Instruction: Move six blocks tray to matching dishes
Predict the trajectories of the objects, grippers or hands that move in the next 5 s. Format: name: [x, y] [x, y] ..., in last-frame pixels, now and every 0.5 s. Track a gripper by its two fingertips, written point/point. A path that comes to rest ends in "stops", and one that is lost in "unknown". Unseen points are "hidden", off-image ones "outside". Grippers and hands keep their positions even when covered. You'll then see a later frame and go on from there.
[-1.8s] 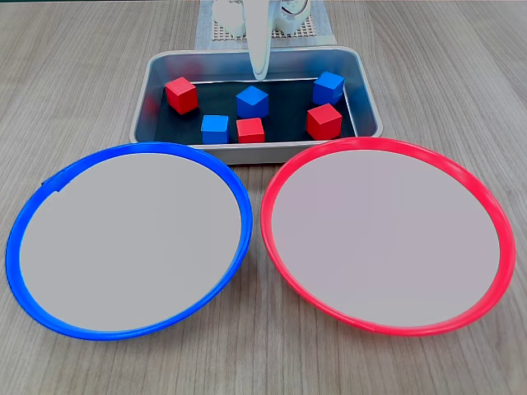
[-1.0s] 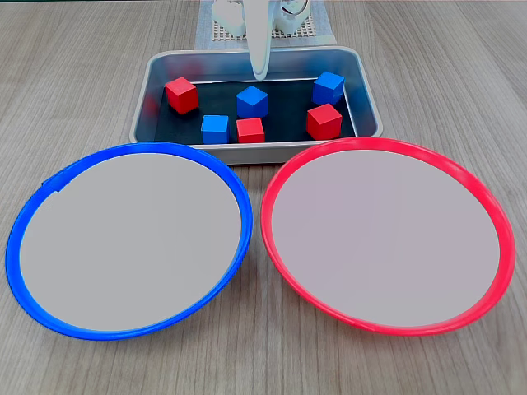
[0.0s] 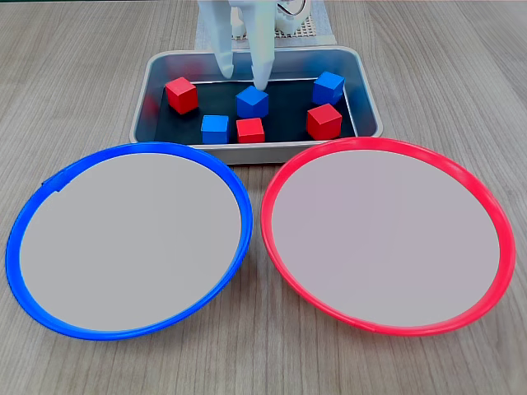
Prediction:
blue block: [252, 103] [207, 128] [162, 154] [133, 286] stops
red block: [250, 132] [250, 132] [250, 132] [250, 132] [250, 132] [249, 130] [311, 163] [359, 217] [389, 259] stops
blue block: [215, 130] [215, 130] [215, 130] [215, 130] [214, 129] [208, 127] [206, 127] [206, 127] [206, 127] [211, 121] [221, 92]
white robot gripper: [227, 77]/[261, 89] [184, 123]/[214, 133] [140, 168]/[166, 178] [158, 150]/[197, 154] [215, 123]/[247, 123] [231, 134]/[267, 132] [290, 159]/[335, 163] [253, 119]/[286, 121] [177, 86]/[217, 88] [177, 100]/[223, 104] [202, 81]/[240, 88]

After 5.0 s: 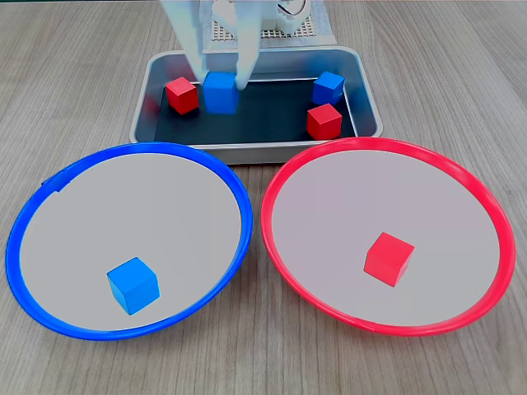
blue block: [221, 92] [155, 197] [150, 227] [146, 250] stops
red block: [324, 123] [324, 123] [324, 123] [321, 121] [323, 122] [360, 151] [376, 203] [385, 235] stops
blue block: [328, 89] [328, 89] [328, 89] [328, 89] [328, 89] [328, 89] [328, 89] [328, 89] [317, 92] [239, 115] [182, 203]
white robot gripper: [202, 81]/[240, 88] [139, 176]/[186, 179] [227, 135]/[270, 149] [297, 104]/[333, 125] [307, 117]/[332, 135] [329, 129]/[362, 145] [293, 89]/[318, 98] [281, 72]/[307, 78] [291, 86]/[331, 96] [217, 107]/[255, 119] [150, 163]/[202, 173]

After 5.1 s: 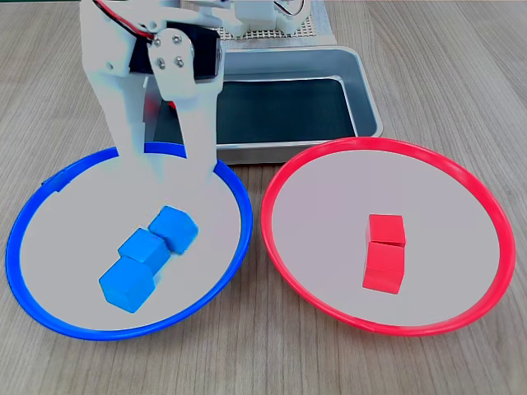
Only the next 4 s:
red block: [181, 95] [181, 95] [181, 95] [181, 95] [330, 119] [381, 156] [366, 202] [363, 211] [363, 211]
white robot gripper: [138, 179]/[194, 188] [159, 80]/[176, 77] [159, 88]/[191, 78] [165, 102]/[196, 90] [308, 126]/[354, 119] [325, 109]/[360, 104] [259, 65]/[265, 61] [252, 68]/[252, 64] [259, 80]/[259, 75]

